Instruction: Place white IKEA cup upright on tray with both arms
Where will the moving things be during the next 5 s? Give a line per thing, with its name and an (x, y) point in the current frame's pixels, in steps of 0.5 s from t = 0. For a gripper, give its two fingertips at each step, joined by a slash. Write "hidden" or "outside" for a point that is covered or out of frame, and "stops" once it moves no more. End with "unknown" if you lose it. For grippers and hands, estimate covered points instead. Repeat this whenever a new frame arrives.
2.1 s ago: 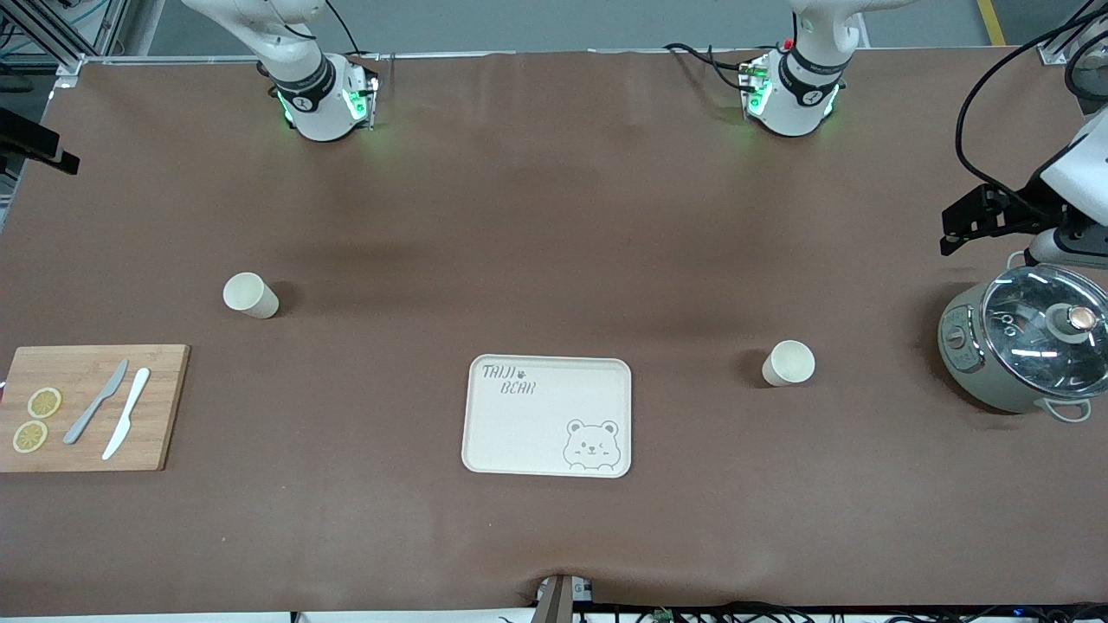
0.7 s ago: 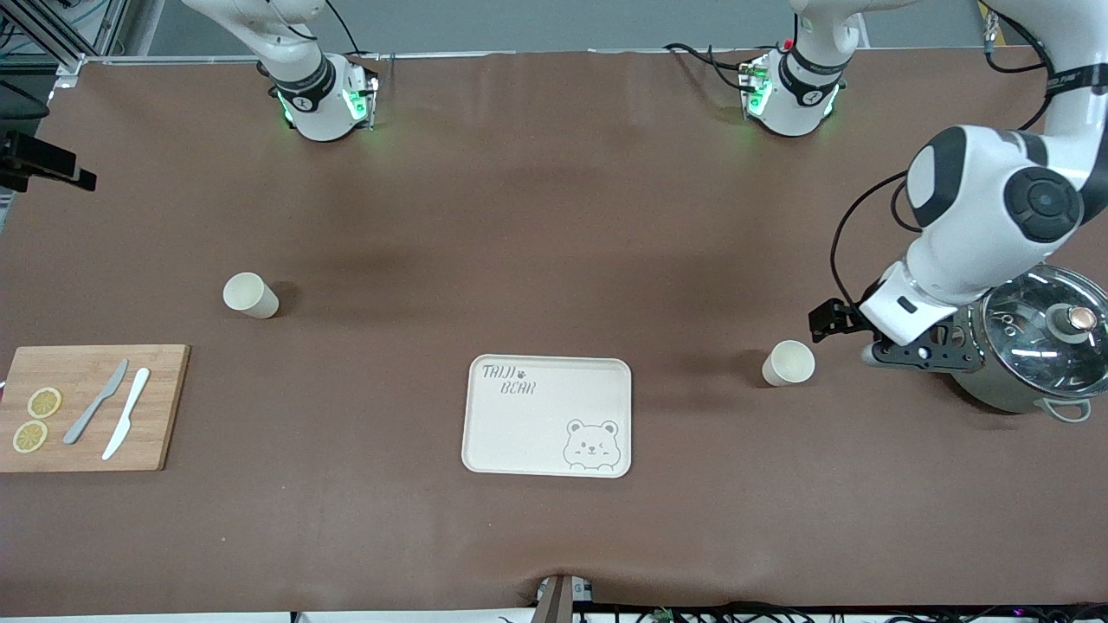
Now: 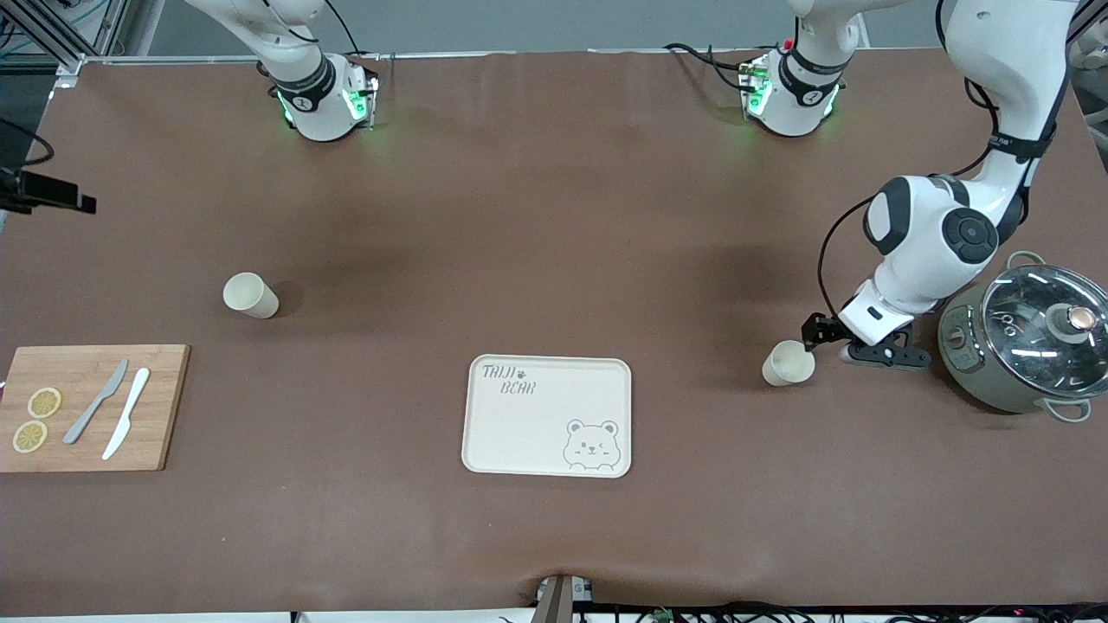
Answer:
white cup: (251, 296) (251, 296) (251, 296) (251, 296) (251, 296) (251, 296) (251, 296) (258, 304) (265, 313) (296, 329) (389, 364)
white cup: (788, 363) (786, 365) (779, 370) (778, 372) (777, 372) (767, 376) (752, 381) (695, 390) (638, 399) (597, 405) (597, 405)
robot's left gripper: (806, 348)/(845, 352) (799, 355)/(830, 359) (801, 363)/(832, 367) (798, 366)/(830, 370) (794, 371)/(825, 376) (784, 370)/(797, 373) (769, 387)/(771, 388) (690, 399)/(691, 399) (621, 407)/(623, 407) (609, 406)/(628, 401) (674, 405)/(728, 390)
robot's right gripper: (34, 208)/(94, 207) (84, 265)/(139, 267) (153, 283)/(200, 284) (184, 284)/(227, 284) (210, 290)/(235, 290) (226, 291)/(229, 291) (227, 292)/(228, 292) (233, 294)/(233, 294) (221, 301)/(222, 301) (275, 328)/(276, 328) (369, 356)/(370, 357)

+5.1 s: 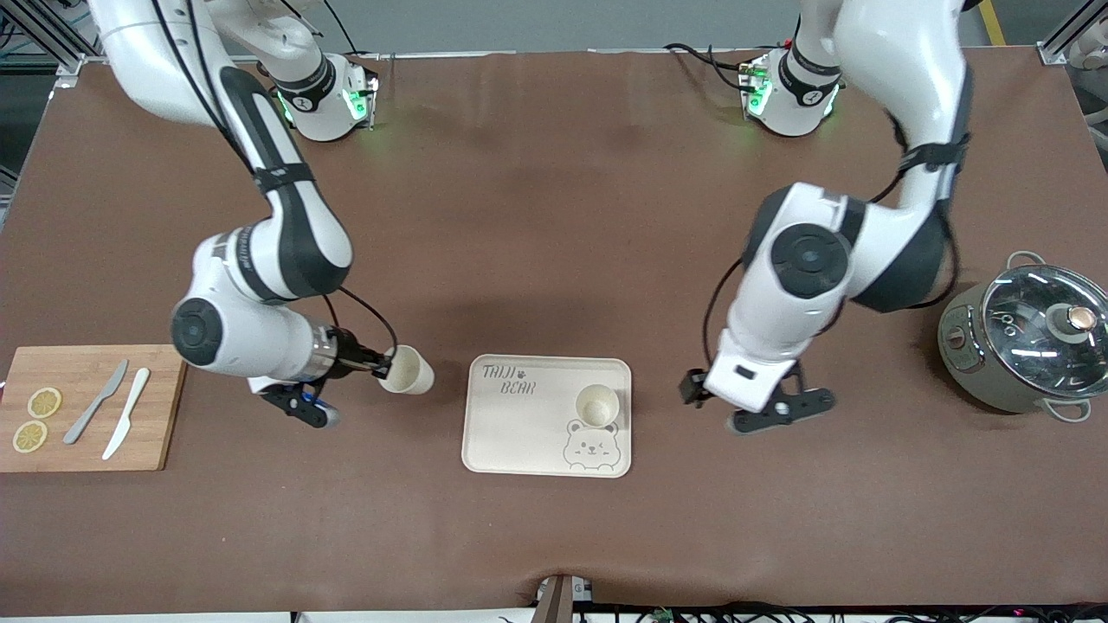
white cup: (405, 370) (480, 387) (491, 391) stops
robot's left gripper: (696, 402)/(752, 387) (812, 388)/(870, 366) (924, 341)/(995, 328) (963, 297)/(1039, 286) (957, 276)/(1033, 267) (953, 270)/(1030, 266) (959, 270)/(1036, 266) (943, 268)/(1017, 266) (923, 266)/(995, 266) (923, 266)/(996, 267) (931, 266)/(1005, 266)
robot's right gripper: (386, 361)/(387, 361) (467, 377)/(468, 378) (483, 379)/(484, 380) (476, 375)/(488, 383) (451, 350)/(492, 375) (371, 344)/(417, 374) (256, 308)/(310, 333) (154, 281)/(217, 291) (54, 239)/(130, 235) (28, 181)/(109, 177) (36, 181)/(113, 178)

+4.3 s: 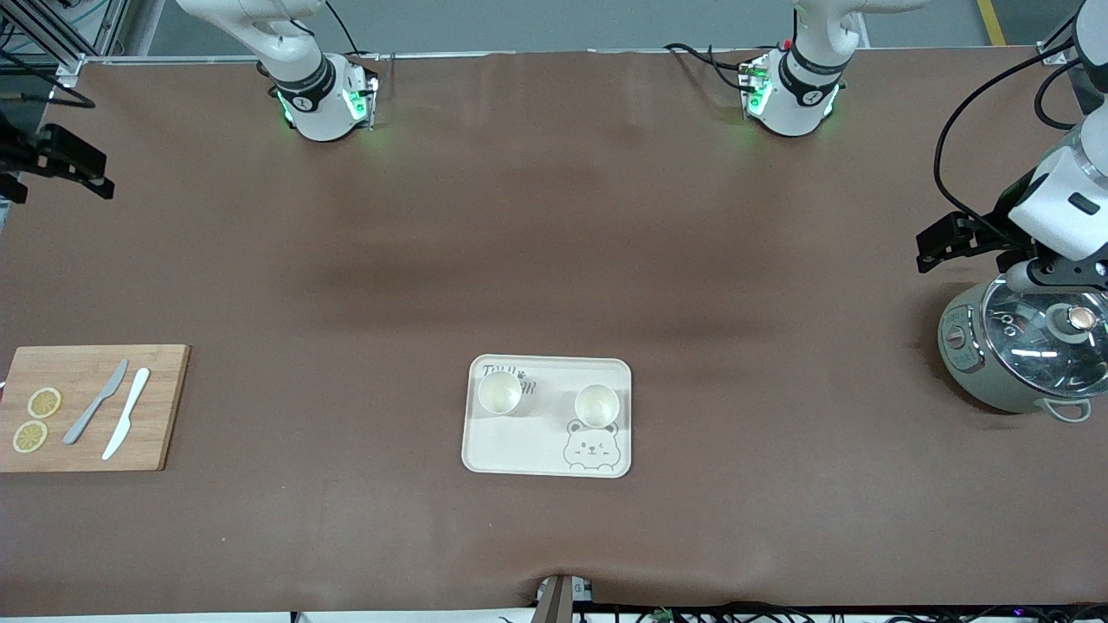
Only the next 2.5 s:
robot's left gripper: (923, 266)/(995, 266) (926, 266)/(999, 266) (937, 265)/(1012, 265) (943, 252)/(1019, 251) stops

